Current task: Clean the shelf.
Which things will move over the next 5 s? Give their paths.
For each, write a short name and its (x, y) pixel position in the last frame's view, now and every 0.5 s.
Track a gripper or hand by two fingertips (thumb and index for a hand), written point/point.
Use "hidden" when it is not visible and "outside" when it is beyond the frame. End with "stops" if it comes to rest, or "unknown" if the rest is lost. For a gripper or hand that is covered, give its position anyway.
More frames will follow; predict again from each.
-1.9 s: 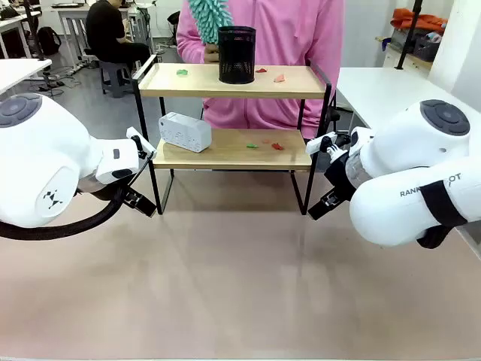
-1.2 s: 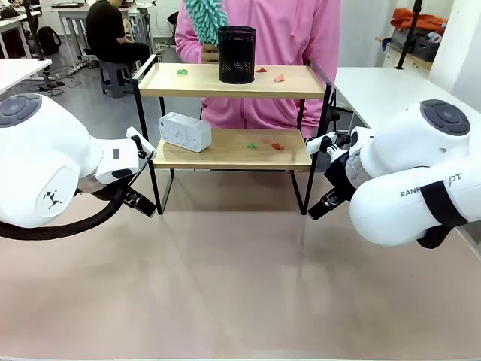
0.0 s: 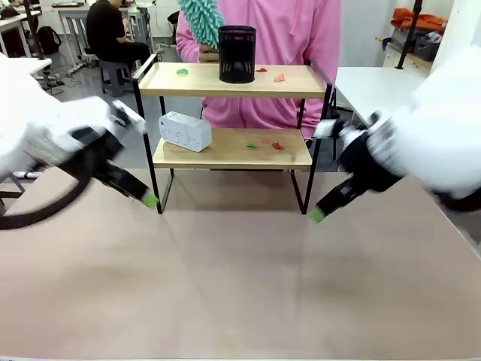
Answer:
turquoise microfiber duster: (198, 9) (193, 10) (178, 11) (131, 32) (108, 63) (103, 78) (100, 80) (96, 81) stops
hand on the left: (213, 44)/(220, 50) (211, 47)/(219, 52) (202, 47)/(211, 55) (168, 39)/(173, 55) (146, 50)/(144, 69) (138, 58)/(133, 78) (135, 59)/(131, 80) (133, 59)/(128, 81) stops
robot's left gripper: (152, 205)/(131, 193) (4, 121)/outside outside outside outside outside (15, 56)/(20, 99) (11, 54)/(17, 97) (55, 62)/(58, 103) (67, 68)/(71, 109) (68, 66)/(73, 98)
robot's right gripper: (341, 204)/(316, 216) outside outside outside outside stops

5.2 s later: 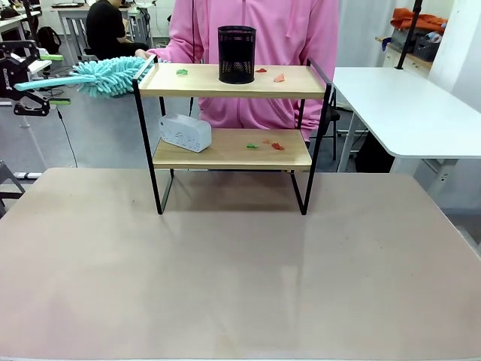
turquoise microfiber duster: (92, 78) (90, 77) (88, 78) (77, 87) (53, 106) (29, 125) (20, 126) (17, 124) (17, 124) (13, 85) (18, 17)
black mesh pen holder: (237, 55) (237, 55) (237, 55) (237, 55) (237, 55) (237, 55) (237, 55) (235, 45) (229, 28) (223, 24) (224, 25)
hand on the left: (131, 57)/(125, 81) (130, 57)/(124, 82) (123, 80)/(130, 104) (118, 98)/(134, 120) outside outside outside (244, 24)/(202, 3) (242, 22)/(211, 5) (230, 12)/(221, 9) (230, 13)/(222, 11)
robot's left gripper: (69, 69)/(74, 93) (74, 72)/(77, 91) (75, 79)/(76, 85) (58, 75)/(59, 81) outside outside outside outside outside outside outside

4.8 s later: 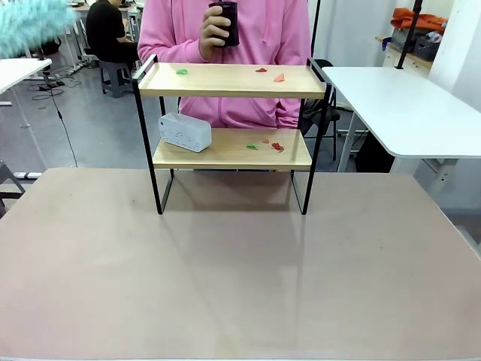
turquoise microfiber duster: (8, 27) (34, 2) (64, 10) (94, 19) (112, 34) (130, 50) (160, 57) (195, 61) (211, 62) (227, 65) (244, 68)
black mesh pen holder: (223, 24) (225, 26) (245, 23) (265, 19) (269, 20) (273, 22) (274, 23) stops
green paper scrap: (182, 72) (182, 72) (182, 72) (182, 72) (182, 72) (183, 72) (204, 72) (238, 75) (253, 75) (276, 81) (301, 88)
peach paper scrap: (280, 78) (280, 78) (280, 78) (280, 78) (280, 78) (280, 78) (280, 78) (280, 78) (280, 78) (294, 82) (311, 86)
hand on the left: (230, 13)/(222, 10) (231, 14)/(222, 12) (250, 10)/(244, 8) (269, 6)/(265, 3) (273, 8)/(270, 5) (277, 10)/(274, 6) (279, 11)/(276, 7) stops
robot's left gripper: outside outside outside (68, 23)/(65, 28) (99, 38)/(95, 42) (117, 63)/(112, 66) (149, 68)/(144, 70) (188, 71)/(183, 74) (200, 72)/(195, 75) (211, 79)/(207, 82) (218, 77)/(214, 80)

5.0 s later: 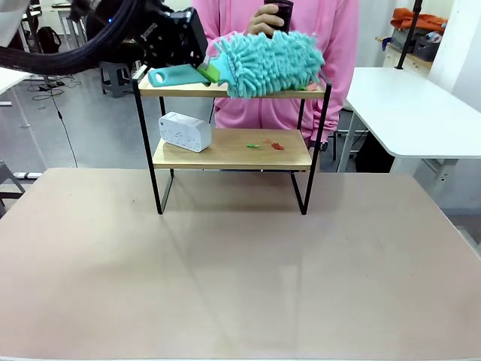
turquoise microfiber duster: (244, 68) (228, 82) (212, 96) (192, 79) (140, 38) (50, 66) (13, 90) (15, 100) stops
black mesh pen holder: (277, 25) (277, 25) (277, 25) (277, 26) (276, 27) (275, 28) (264, 27) (246, 26) (242, 37) (238, 48) (236, 53)
white power strip: (185, 132) (185, 132) (185, 132) (185, 132) (185, 132) (185, 132) (185, 132) (185, 132) (185, 132) (185, 132) (205, 82)
green paper scrap: (301, 88) (305, 163) (309, 238) (310, 253) stops
peach paper scrap: (311, 86) (314, 150) (317, 214) (318, 227) stops
hand on the left: (281, 12)/(278, 9) (281, 13)/(278, 10) (281, 14)/(278, 12) (281, 15)/(278, 13) (280, 16)/(277, 14) (279, 17)/(276, 15) (269, 14)/(259, 12) (252, 9)/(233, 6) (227, 53)/(210, 59) (202, 97)/(187, 111) (205, 73)/(204, 84)
robot's left gripper: (218, 77)/(214, 80) (204, 92)/(201, 94) (174, 100)/(172, 103) (137, 78)/(136, 82) (86, 41)/(86, 47) outside outside outside stops

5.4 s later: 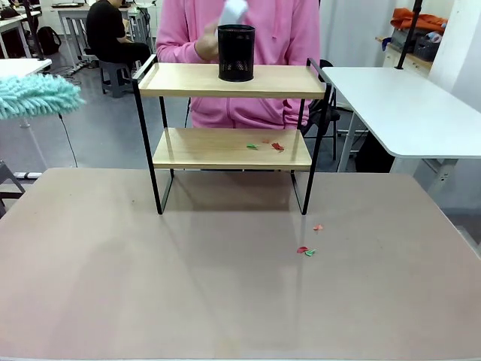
turquoise microfiber duster: (17, 98) (27, 63) (59, 87) (114, 176) (136, 167) (159, 157) (188, 140) (197, 141) (203, 138) (210, 134) (217, 137)
white power strip: (232, 15) (230, 10) (230, 7) (233, 4) (244, 4) (256, 4) (264, 4) (267, 5) (269, 5) stops
hand on the left: (222, 18)/(239, 20) (222, 8)/(241, 8) (222, 2)/(243, 1) (225, 1)/(246, 1) (236, 1)/(257, 1) (247, 1)/(268, 1) (256, 1)/(277, 1) (259, 1)/(282, 1) (262, 1)/(286, 1) stops
robot's left gripper: outside outside outside (31, 195)/(30, 201) (41, 186)/(39, 192) (123, 161)/(119, 166) (177, 158)/(173, 161) (196, 168)/(191, 171) (200, 161)/(195, 164) (211, 151)/(207, 153) (217, 163)/(212, 165)

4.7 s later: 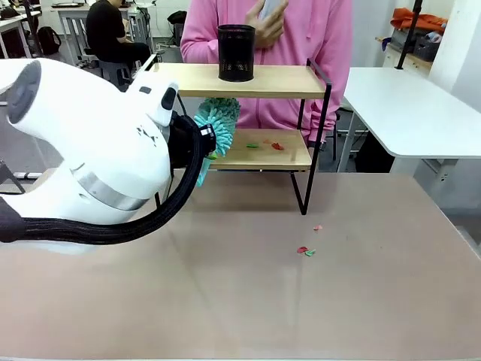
turquoise microfiber duster: (214, 134) (219, 139) (235, 144) (248, 155) (252, 162) (231, 171) (217, 183) (208, 179) (199, 177) (140, 129) (48, 49)
white power strip: (271, 6) (272, 7) (274, 8) (277, 9) (282, 10) (286, 10) (289, 10) (290, 11) (288, 10) (285, 9) (283, 9)
green paper scrap: (252, 146) (252, 146) hidden hidden hidden (277, 231) stops
red paper scrap: (277, 147) (277, 147) (277, 147) (284, 148) (299, 160) (300, 211) (301, 221) stops
peach paper scrap: (266, 141) (266, 141) (266, 141) hidden hidden (286, 181) (285, 193) (287, 190) (302, 268) (310, 309) (310, 309)
hand on the left: (264, 1)/(287, 2) (265, 1)/(289, 3) (268, 1)/(291, 5) (271, 1)/(293, 6) (274, 1)/(298, 6) (279, 1)/(303, 5) (282, 1)/(306, 6) (283, 2)/(306, 7) (281, 1)/(303, 7) (278, 1)/(301, 6) (275, 1)/(299, 5)
robot's left gripper: (216, 155)/(211, 157) (218, 166)/(214, 168) (234, 170)/(230, 172) (239, 179)/(235, 180) (231, 186)/(227, 187) (201, 190)/(198, 190) (179, 198)/(176, 198) (168, 198)/(166, 198) (148, 204)/(147, 205) (140, 172)/(140, 174) outside

